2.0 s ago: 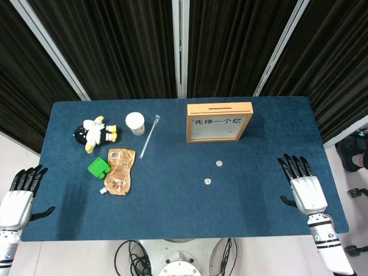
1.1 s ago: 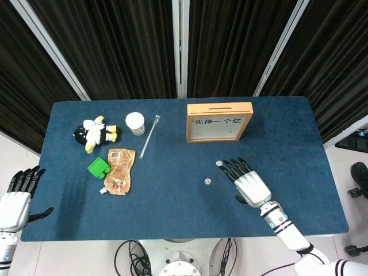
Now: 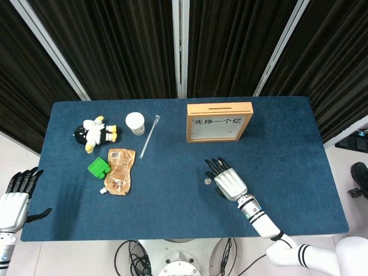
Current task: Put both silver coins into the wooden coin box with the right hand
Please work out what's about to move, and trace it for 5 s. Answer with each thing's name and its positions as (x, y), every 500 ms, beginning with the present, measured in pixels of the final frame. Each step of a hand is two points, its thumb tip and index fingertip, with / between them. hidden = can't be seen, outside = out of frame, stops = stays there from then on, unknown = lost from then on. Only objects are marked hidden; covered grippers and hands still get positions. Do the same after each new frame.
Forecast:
silver coin: (208, 181) (208, 181) (208, 181) (208, 181) (209, 182) (209, 183) (209, 183) (209, 183) (209, 181) (209, 179) (217, 159)
right robot hand: (216, 188)/(206, 173) (213, 187)/(206, 175) (212, 186)/(206, 177) (211, 185)/(206, 178) (211, 184)/(207, 180) (210, 185)/(206, 178) (209, 185)/(205, 178) (209, 184)/(207, 179) (209, 183)/(207, 178) (210, 181)/(208, 176) (219, 161)/(218, 156)

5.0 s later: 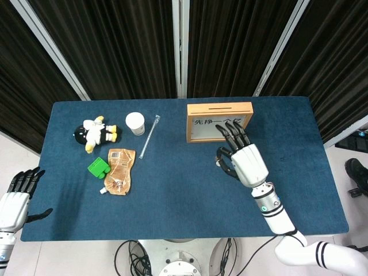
silver coin: (217, 159) (223, 109) (224, 107) (224, 107) (224, 108) hidden (220, 135) stops
right robot hand: (219, 161)/(218, 156) (225, 112)/(225, 106) (225, 109)/(224, 104) (225, 109)/(224, 104) (224, 110)/(224, 105) (226, 109)/(225, 89) (231, 114)/(224, 82) (261, 174)/(254, 145) (244, 181)/(236, 155) (233, 178)/(225, 157) (227, 173)/(219, 159)

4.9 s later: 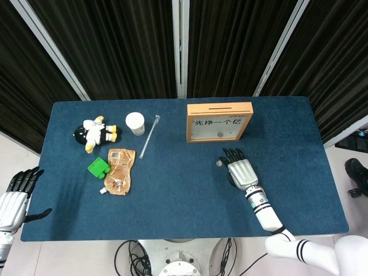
silver coin: (219, 163) (219, 163) (220, 164) (226, 173) (233, 184) (235, 187) stops
right robot hand: (228, 173)/(220, 159) (226, 172)/(219, 160) (227, 174)/(219, 163) (233, 183)/(226, 171) (239, 192)/(232, 182) (241, 193)/(233, 179) (241, 194)/(234, 179) (241, 195)/(234, 181) (240, 195)/(234, 183) (239, 193)/(234, 184) (238, 191)/(234, 185)

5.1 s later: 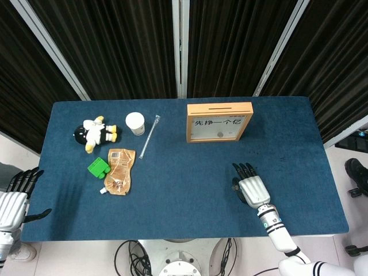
silver coin: (235, 187) (236, 188) (236, 188) (236, 188) (236, 188) (236, 187) (244, 160) (238, 125) (226, 108) stops
right robot hand: (237, 191)/(235, 185) (237, 190)/(235, 185) (237, 190)/(234, 183) (236, 190)/(229, 178) (236, 190)/(233, 184) (236, 189)/(235, 185) (245, 163)/(244, 157) (240, 128)/(239, 122) (227, 110)/(226, 105) (223, 110)/(223, 105) (224, 110)/(224, 105)

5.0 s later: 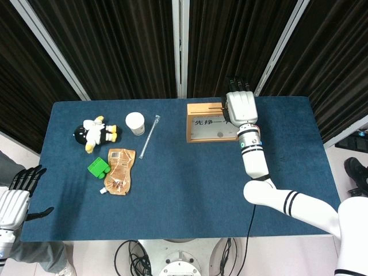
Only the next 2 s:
silver coin: (223, 109) (223, 109) hidden (209, 135) (209, 135)
right robot hand: (224, 110)/(224, 105) (224, 110)/(224, 105) (224, 109)/(224, 91) (224, 109)/(225, 81) (271, 149)/(274, 117)

